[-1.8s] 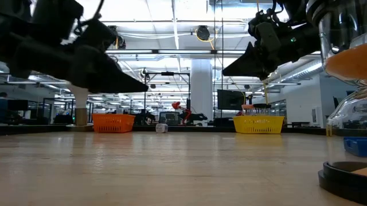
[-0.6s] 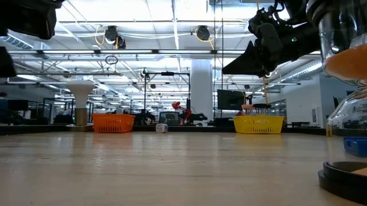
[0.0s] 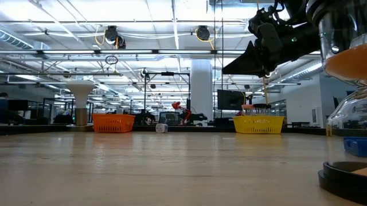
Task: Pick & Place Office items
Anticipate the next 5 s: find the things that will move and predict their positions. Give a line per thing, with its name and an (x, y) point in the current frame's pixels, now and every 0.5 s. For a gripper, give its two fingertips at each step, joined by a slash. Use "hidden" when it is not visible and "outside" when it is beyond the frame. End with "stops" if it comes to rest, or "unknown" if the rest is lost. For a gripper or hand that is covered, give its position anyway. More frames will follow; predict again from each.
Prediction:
small white eraser: hidden hidden hidden hidden hidden hidden hidden (85, 82) (102, 93) (111, 107) (113, 113)
robot's left gripper: outside outside outside outside outside outside (59, 89)/(61, 88) (95, 83)/(99, 84) (109, 88)/(115, 89) (118, 106)/(124, 107) (116, 114)/(122, 116)

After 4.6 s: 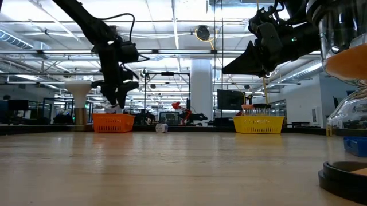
hourglass with orange sand: (356, 94) (356, 94) (356, 94) (356, 94) (356, 94) (356, 94) (356, 94) (356, 94) (353, 92) (350, 88) (344, 110)
small white eraser: (113, 109) (113, 114) (113, 119) (113, 124) stops
robot's left gripper: (117, 107)/(123, 108) (116, 114)/(123, 115) (124, 99)/(130, 100) (151, 71)/(153, 70) (149, 67)/(150, 66) (147, 63)/(147, 61) stops
robot's right gripper: (227, 71)/(227, 71) (227, 71)/(227, 71) (227, 71)/(227, 71) (227, 71)/(227, 71) (227, 71)/(227, 71) (227, 71)/(227, 71) (223, 59)/(223, 60) (260, 42)/(259, 43) outside/(310, 3) outside/(297, 15) outside/(289, 43)

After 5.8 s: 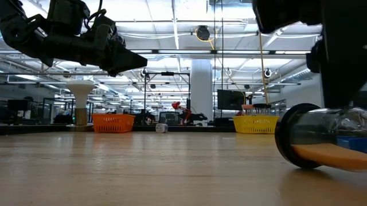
hourglass with orange sand: (338, 137) hidden hidden hidden hidden hidden hidden hidden (251, 49) (214, 65) (166, 91)
robot's right gripper: (334, 64)/(335, 103) (346, 117)/(351, 150) (357, 75)/(334, 109) outside outside outside outside outside (306, 58)/(283, 73) (184, 64)/(183, 69) (165, 79)/(166, 82)

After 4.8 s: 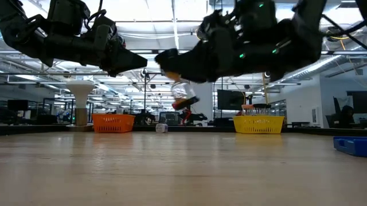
hourglass with orange sand: (177, 80) (150, 106) (152, 111) (153, 114) (153, 114) (153, 114) (154, 114) (176, 108) (205, 100) (233, 93) (241, 101)
robot's right gripper: (173, 67)/(173, 71) (150, 93)/(152, 94) (145, 100)/(147, 101) (146, 106)/(149, 107) (162, 84)/(169, 88) (166, 87)/(175, 93) (155, 100)/(164, 104) (159, 83)/(164, 87) (219, 72)/(226, 73) (233, 85)/(240, 84) (237, 95)/(244, 93)

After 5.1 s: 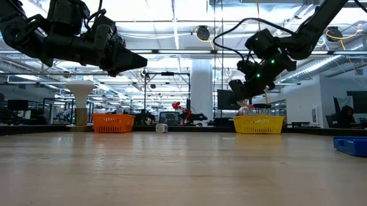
hourglass with orange sand: (241, 103) (244, 111) (247, 117) stops
robot's left gripper: (147, 63)/(148, 61) (147, 63)/(148, 61) (147, 63)/(148, 61) (147, 63)/(148, 61) (147, 63)/(148, 61) (148, 60)/(148, 57) (154, 84)/(156, 82) (163, 110)/(169, 110) (155, 120)/(165, 121) (158, 125)/(166, 125) (159, 129)/(166, 129)
robot's right gripper: (238, 97)/(245, 95) (238, 100)/(246, 98) (240, 93)/(248, 90) (238, 77)/(239, 78) (235, 75)/(236, 75) stops

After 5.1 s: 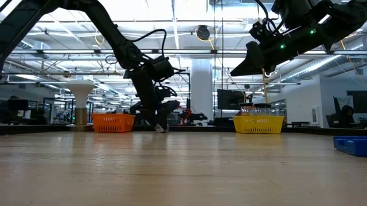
purple and white sharpener: (162, 128) (152, 115) (142, 102) (139, 115) (138, 124) (136, 128) (134, 129) (130, 129) (124, 130) (122, 131) (127, 131)
robot's left gripper: (159, 129)/(165, 129) (153, 113)/(157, 113) (137, 103)/(137, 102) (133, 118)/(128, 119) (131, 121)/(125, 124) (131, 125)/(125, 128) (125, 123)/(118, 126) (127, 123)/(117, 127) (136, 116)/(129, 118) (111, 103)/(109, 103) (119, 122)/(119, 125)

